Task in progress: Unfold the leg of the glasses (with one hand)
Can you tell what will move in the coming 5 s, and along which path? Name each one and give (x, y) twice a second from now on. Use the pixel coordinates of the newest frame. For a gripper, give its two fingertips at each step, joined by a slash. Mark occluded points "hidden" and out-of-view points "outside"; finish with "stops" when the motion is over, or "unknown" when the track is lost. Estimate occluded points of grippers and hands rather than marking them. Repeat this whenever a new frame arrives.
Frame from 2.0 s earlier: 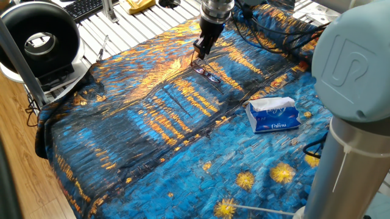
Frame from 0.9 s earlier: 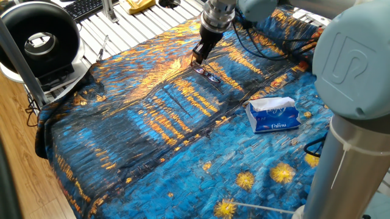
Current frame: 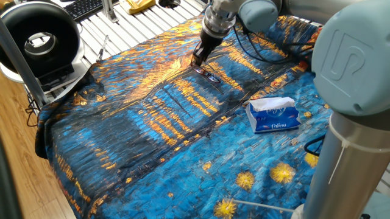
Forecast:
gripper: (197, 65)/(202, 60) (197, 67)/(202, 63) (196, 70)/(202, 65) (197, 70)/(202, 67) (199, 69)/(201, 68) (200, 68)/(200, 68) (201, 65)/(201, 65) (197, 67)/(203, 63) (199, 68)/(204, 64) stops

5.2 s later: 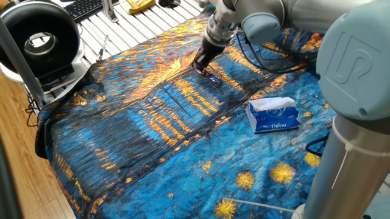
dark red eyeglasses: (207, 71) (207, 71) (208, 69) (209, 67) (211, 64) (213, 61) (214, 58) (212, 55) (197, 52) (187, 48) (181, 46)
gripper: (199, 70)/(203, 66) (198, 70)/(203, 67) (199, 69)/(201, 67) (201, 67)/(201, 67) (201, 63)/(201, 63) (203, 54)/(204, 54) (205, 45)/(205, 45) (203, 43)/(203, 43) (187, 38)/(188, 38) (177, 34)/(177, 34) (172, 31)/(173, 31)

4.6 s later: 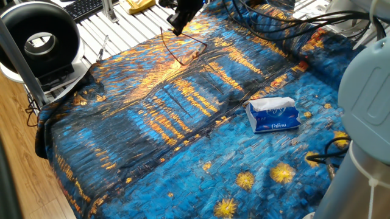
dark red eyeglasses: (185, 47) (180, 45) (179, 47) (180, 52) (181, 57) (182, 60) (187, 68) (195, 81) (190, 91) stops
gripper: (176, 33)/(176, 33) (172, 31)/(172, 31) (171, 34)/(171, 34) (172, 39)/(173, 38) (175, 42)/(175, 42) (174, 46)/(175, 46) (173, 50)/(176, 47) (175, 53)/(179, 50) (189, 54)/(189, 54) (187, 61)/(188, 60) (183, 70)/(183, 70)

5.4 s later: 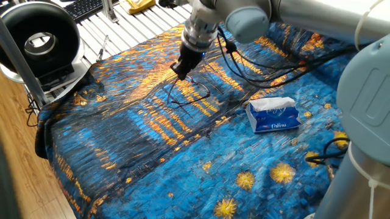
gripper: (180, 78)/(181, 78) (175, 88)/(180, 86) (176, 97)/(182, 95) (180, 104)/(187, 100) (177, 104)/(184, 99) (172, 103)/(179, 99) (171, 104)/(178, 99) (172, 105)/(179, 100) (173, 104)/(178, 101) (169, 103)/(174, 99) (169, 100)/(172, 97)

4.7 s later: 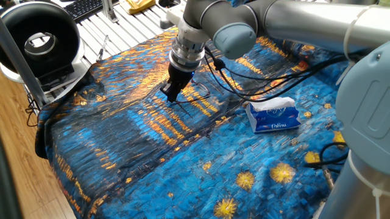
dark red eyeglasses: (190, 89) (190, 89) (190, 92) (190, 96) (191, 96) (193, 92) (193, 89) (194, 86) (195, 83) (194, 80) (190, 76)
gripper: (169, 101)/(172, 99) (168, 99)/(172, 96) (167, 100)/(173, 96) (168, 99)/(171, 97) (171, 95)/(171, 95) (172, 89)/(173, 89) (176, 77)/(176, 77) (174, 75)/(174, 75) (169, 76)/(170, 76) (169, 75)/(170, 75) (166, 73)/(166, 73)

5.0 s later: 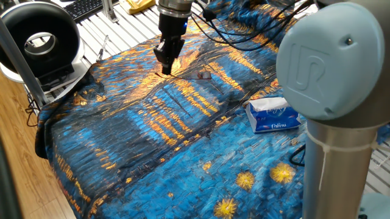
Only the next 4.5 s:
dark red eyeglasses: (190, 76) (185, 75) (182, 73) (179, 71) (177, 69) (175, 69) (173, 69) (172, 70) stops
gripper: (166, 73)/(166, 73) (160, 70)/(160, 70) (160, 67)/(160, 67) (158, 63)/(158, 63) stops

